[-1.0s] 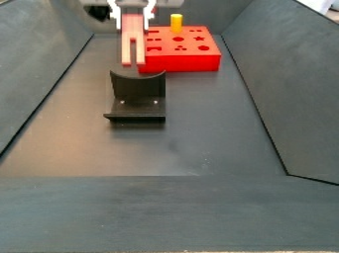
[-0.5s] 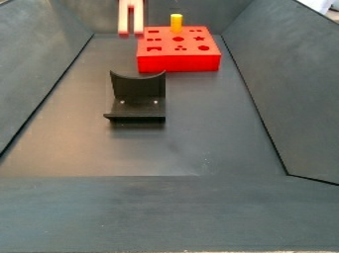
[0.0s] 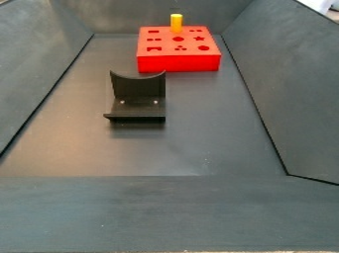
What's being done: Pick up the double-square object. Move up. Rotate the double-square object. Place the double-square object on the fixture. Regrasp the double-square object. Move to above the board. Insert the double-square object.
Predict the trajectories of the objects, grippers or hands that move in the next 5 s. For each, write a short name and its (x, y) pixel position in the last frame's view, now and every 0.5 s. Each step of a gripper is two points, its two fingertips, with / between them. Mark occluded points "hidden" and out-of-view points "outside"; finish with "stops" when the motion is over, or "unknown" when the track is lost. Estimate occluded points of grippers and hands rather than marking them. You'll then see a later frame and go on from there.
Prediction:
red two-pronged double-square object: hidden hidden hidden hidden hidden hidden (164, 0) (157, 4) (152, 10) (152, 14) (153, 18)
gripper: outside outside outside outside outside outside outside outside (147, 5)/(160, 5) (145, 10)/(158, 10) (146, 14)/(159, 14)

